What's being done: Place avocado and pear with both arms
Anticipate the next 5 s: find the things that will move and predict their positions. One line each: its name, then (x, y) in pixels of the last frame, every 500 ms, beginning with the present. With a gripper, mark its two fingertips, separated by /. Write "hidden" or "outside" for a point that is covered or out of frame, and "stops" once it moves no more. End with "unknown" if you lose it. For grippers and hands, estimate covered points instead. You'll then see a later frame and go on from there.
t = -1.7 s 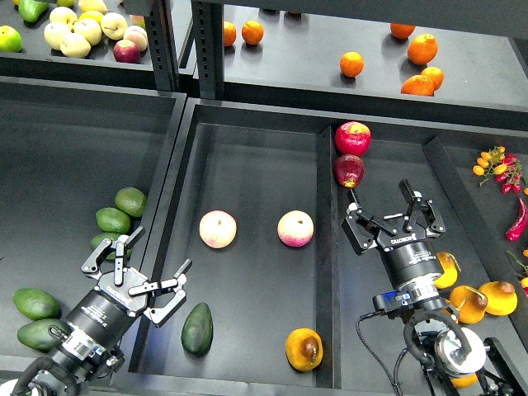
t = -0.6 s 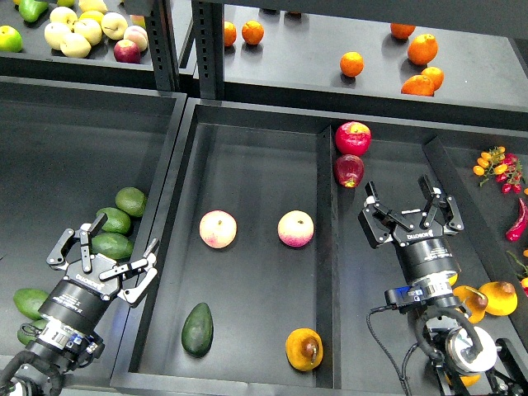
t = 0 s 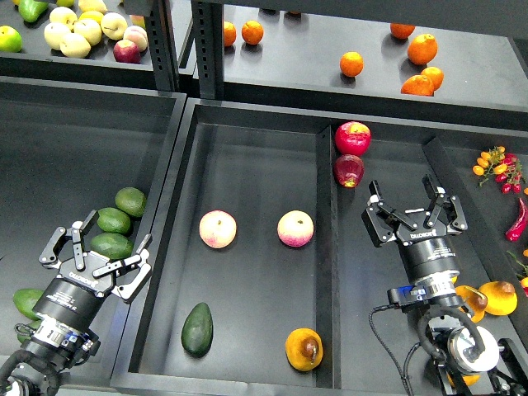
robot's left gripper: (100, 214)/(149, 236) (95, 200)/(144, 222) (163, 143)/(191, 194) (233, 188)/(210, 234) (209, 255)/(166, 272) (216, 282)/(171, 288) (221, 313)/(176, 314) (230, 317)/(185, 318) (226, 324)/(182, 325) (225, 319)/(181, 321) (215, 326)/(171, 328)
robot's right gripper: (420, 185)/(373, 190) (421, 186)/(373, 190) (421, 187)/(374, 191) (420, 187)/(372, 192) (419, 188)/(372, 193) (412, 188)/(365, 194) (403, 190)/(356, 197) (396, 191)/(349, 199) stops

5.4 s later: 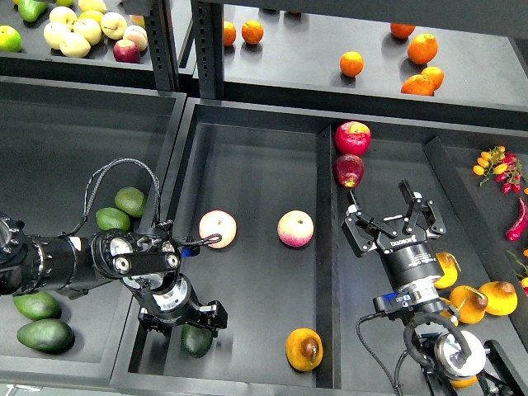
dark green avocado: (197, 329) (197, 331) (188, 328) (196, 330) (192, 285) (154, 213) (106, 223) (85, 258) (83, 268) (80, 281) (72, 290)
robot's left gripper: (208, 328)/(165, 330) (199, 322)/(160, 325) (194, 324)/(167, 327) (196, 326)/(182, 330) (215, 277)/(201, 280) (141, 191)/(127, 197) (97, 216)/(82, 224) (84, 256)/(69, 264) (86, 270)/(68, 280) (89, 267)/(60, 282) (92, 265)/(56, 283)
robot's right gripper: (397, 191)/(351, 199) (397, 191)/(350, 200) (395, 192)/(349, 201) (395, 192)/(349, 201) (396, 192)/(349, 201) (395, 192)/(349, 200) (396, 192)/(350, 200) (410, 186)/(362, 193) stops

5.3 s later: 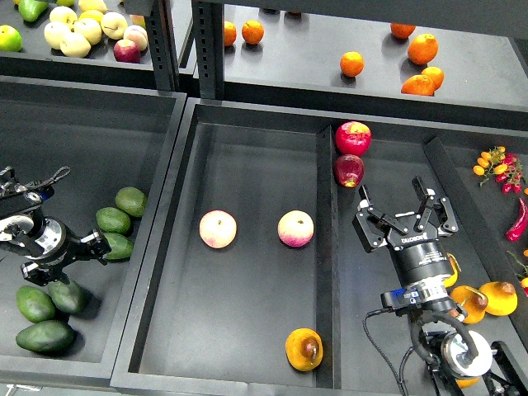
robot's left gripper: (96, 243)/(59, 266) (55, 158)/(37, 197) (3, 69)/(38, 117) outside (45, 138)/(92, 149) (79, 160)/(125, 174) (105, 164)/(150, 181) (117, 166)/(161, 186) (122, 172)/(166, 192) stops
robot's right gripper: (409, 187)/(362, 194) (405, 188)/(358, 196) (372, 193)/(327, 205) (346, 179)/(301, 200) (339, 210)/(311, 251) (325, 261)/(317, 310) (326, 298)/(325, 348) (326, 313)/(326, 362) (321, 328)/(323, 377) (318, 334)/(318, 376) (310, 340)/(309, 359)

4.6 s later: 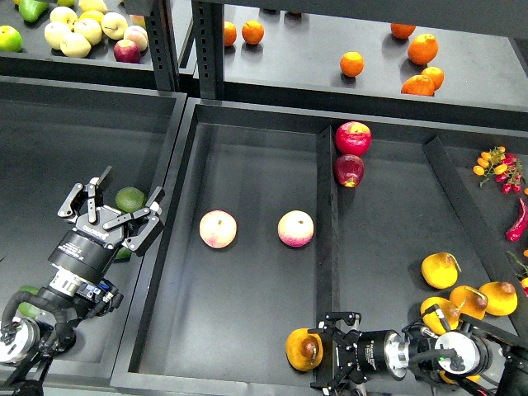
yellow-orange pear: (304, 349) (301, 344) (295, 332) (313, 299) (374, 324) (398, 353) (418, 358) (423, 361) stops
robot's left gripper: (121, 173)/(165, 193) (121, 174)/(165, 195) (121, 175)/(164, 195) (120, 176)/(164, 196) (122, 178)/(165, 198) (125, 179)/(168, 200) (124, 180)/(168, 201) (124, 180)/(168, 201) (125, 183)/(169, 204) (123, 188)/(167, 209) (103, 205)/(147, 220)
robot's right gripper: (317, 335)/(317, 372) (308, 343)/(307, 355) (303, 338)/(302, 349) (312, 297)/(310, 308) (382, 318)/(380, 330) (406, 346)/(405, 359) (431, 343)/(428, 374) (437, 322)/(428, 366) (375, 143)/(339, 171) (360, 111)/(319, 137) (357, 186)/(319, 207)

